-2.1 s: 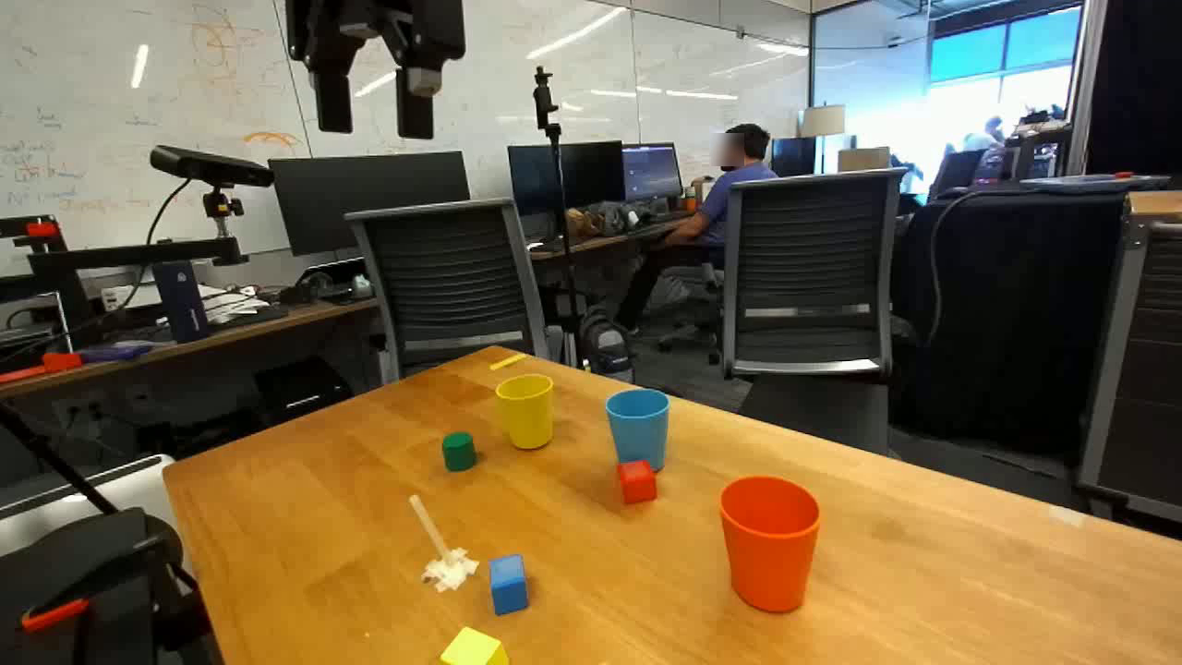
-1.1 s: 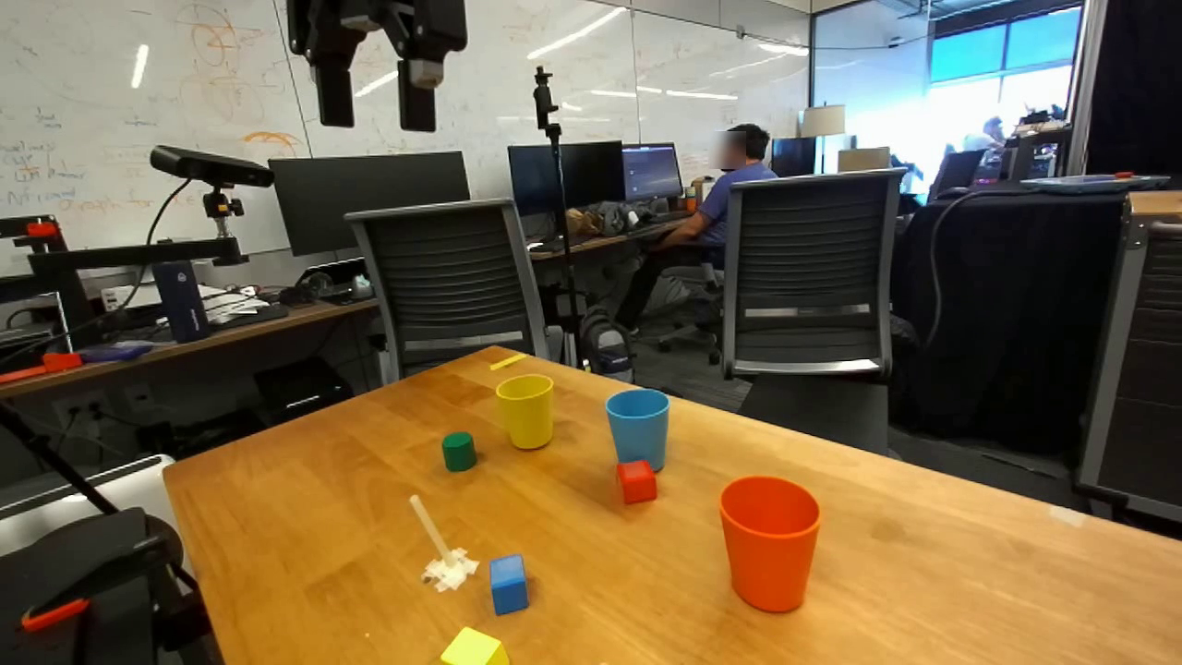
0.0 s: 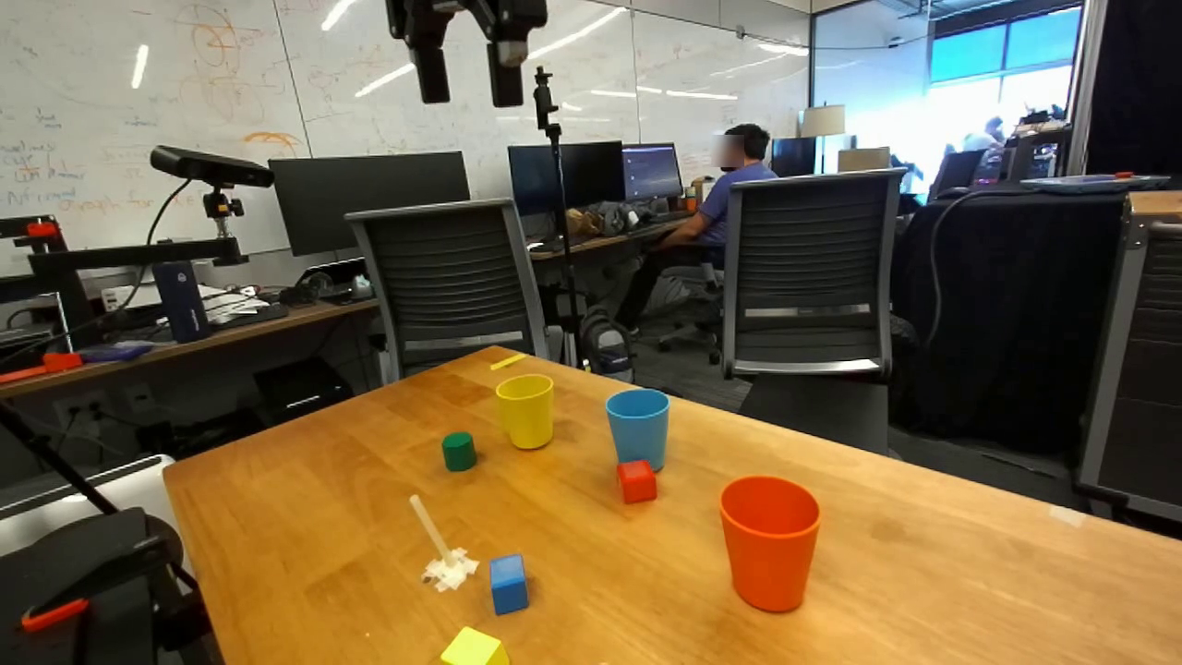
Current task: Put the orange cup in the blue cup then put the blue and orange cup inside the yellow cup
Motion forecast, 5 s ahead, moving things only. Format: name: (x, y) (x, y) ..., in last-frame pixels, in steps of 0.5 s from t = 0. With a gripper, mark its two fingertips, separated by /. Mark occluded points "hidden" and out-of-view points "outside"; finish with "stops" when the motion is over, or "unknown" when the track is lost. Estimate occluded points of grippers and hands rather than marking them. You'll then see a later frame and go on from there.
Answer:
orange cup: (770, 543) (770, 543) (770, 543) (770, 543) (770, 543) (770, 543) (770, 543) (770, 543) (771, 540) (775, 523) (769, 459)
gripper: (510, 105)/(442, 104) (629, 142)/(561, 135) (719, 223)/(649, 206) (763, 303)/(690, 274) (775, 385)/(704, 343) (772, 464)/(703, 411) (769, 507)/(702, 451) (765, 516)/(710, 468) (744, 512)/(728, 497) (744, 496)/(740, 492) (751, 431)/(746, 428)

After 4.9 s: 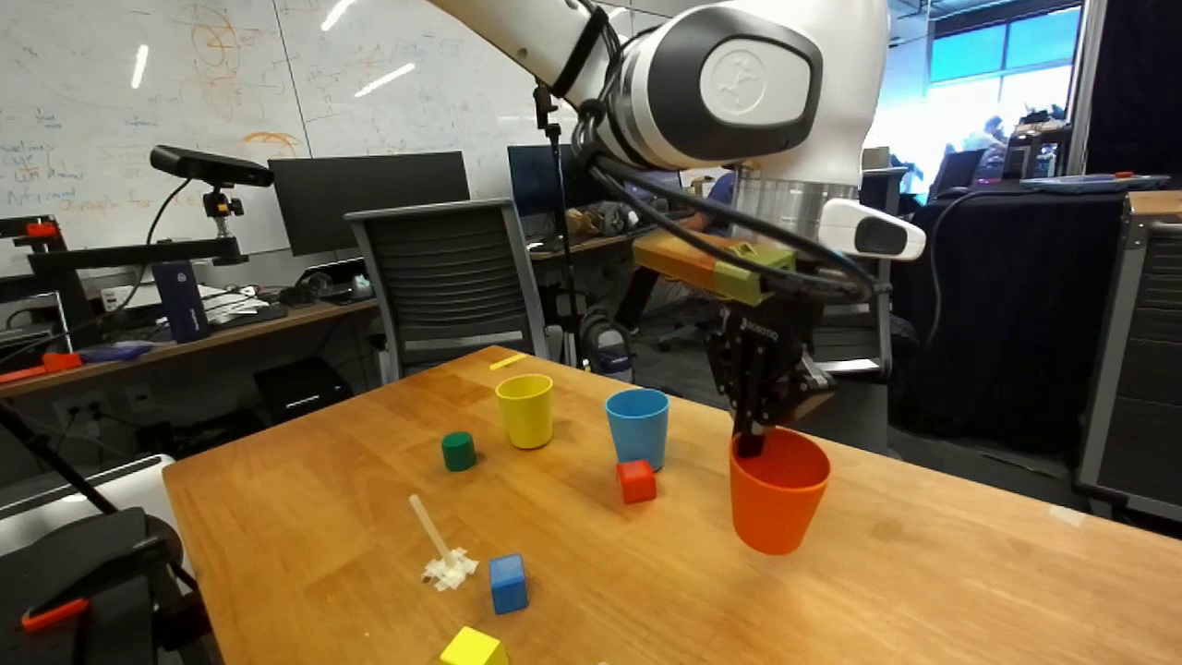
orange cup: (779, 490) (741, 375) (656, 326) (615, 330) (613, 347) (630, 361) (648, 375) (650, 394) (645, 405) stops
gripper: (749, 458)/(745, 455) (717, 350)/(713, 348) (627, 294)/(623, 293) (586, 310)/(582, 309) (586, 335)/(583, 334) (609, 338)/(606, 337) (627, 359)/(624, 358) (630, 381)/(627, 380) (625, 393)/(622, 392) (642, 397)/(610, 385) (652, 380)/(602, 363)

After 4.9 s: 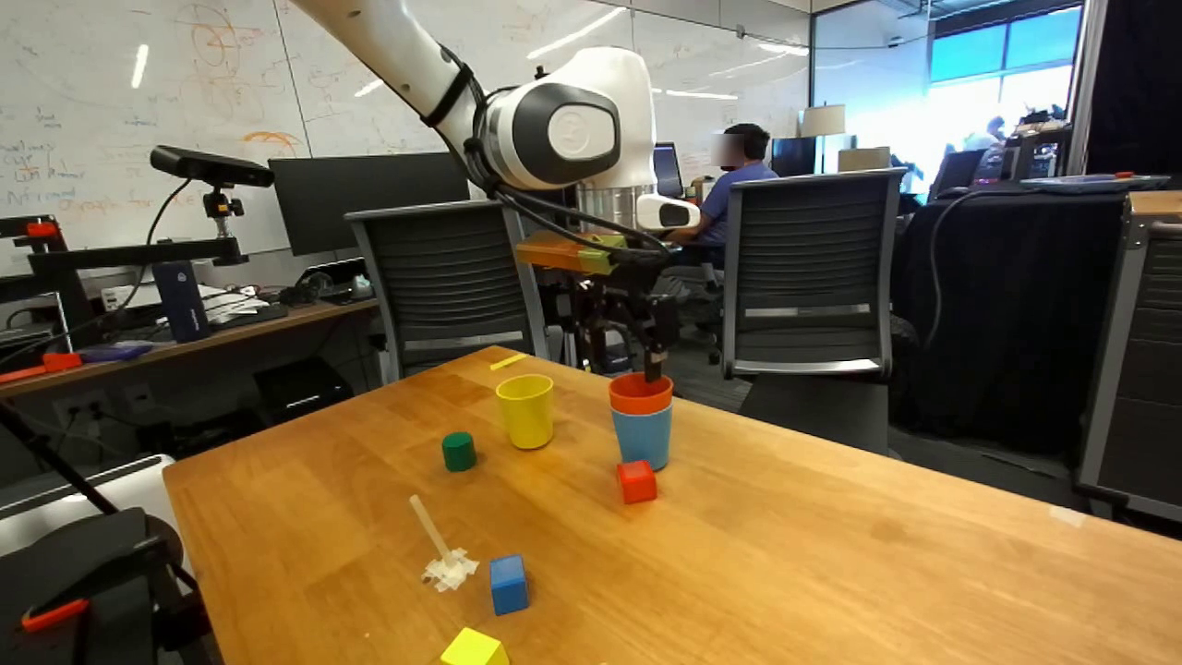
orange cup: (641, 412) (641, 412) (641, 412) (646, 416) (645, 417) (647, 414) (639, 408) (594, 379) (552, 341) (515, 323) (500, 331)
blue cup: (641, 430) (641, 430) (641, 430) (646, 434) (646, 434) (648, 432) (637, 427) (594, 397) (554, 360) (518, 340) (502, 347)
gripper: (652, 380)/(602, 363) (652, 380)/(601, 364) (650, 401)/(599, 382) (645, 438)/(608, 421) (635, 435)/(626, 431) (635, 431)/(630, 429) (621, 424)/(616, 422) (580, 388)/(575, 387) (538, 346)/(533, 346) (502, 328)/(498, 328) (481, 335)/(476, 335)

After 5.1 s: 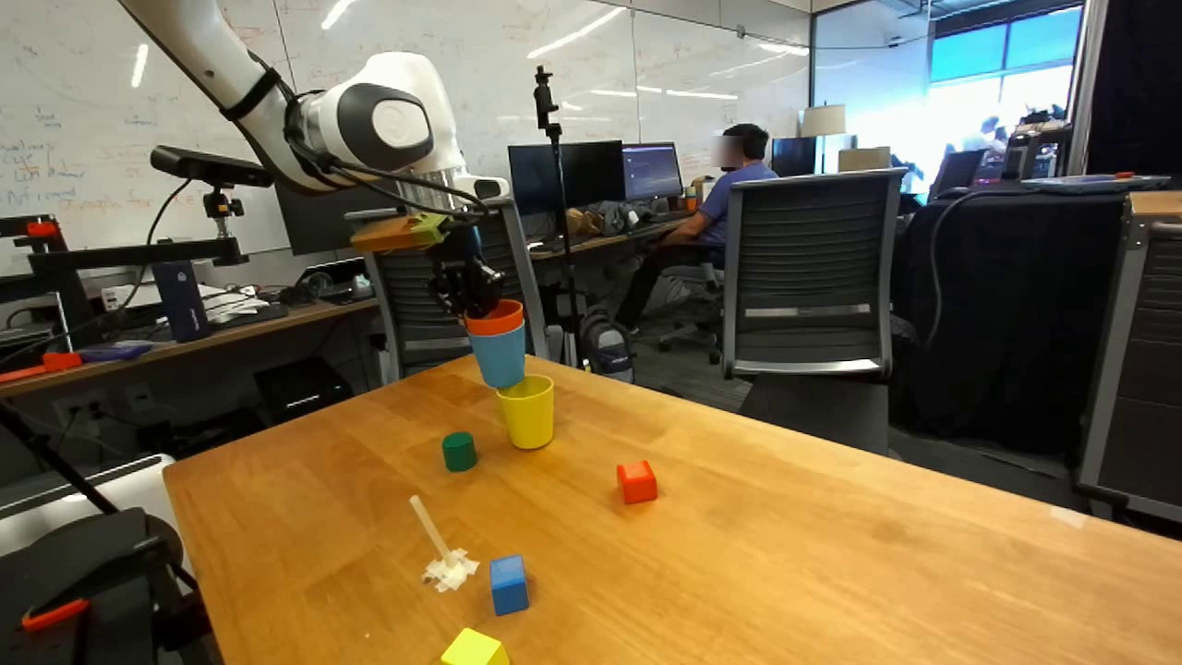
orange cup: (497, 334) (509, 341) (521, 348) (518, 359) (513, 377) (513, 387) stops
blue cup: (499, 351) (511, 357) (523, 363) (519, 374) (515, 392) (515, 404) stops
gripper: (484, 339)/(479, 340) (504, 346)/(499, 346) (513, 350)/(508, 350) (505, 362)/(501, 362) (502, 378)/(497, 378) (509, 385)/(490, 383) (512, 366)/(469, 364) (487, 339)/(439, 342) (444, 361)/(391, 370) (421, 375)/(365, 385) (421, 376)/(365, 385)

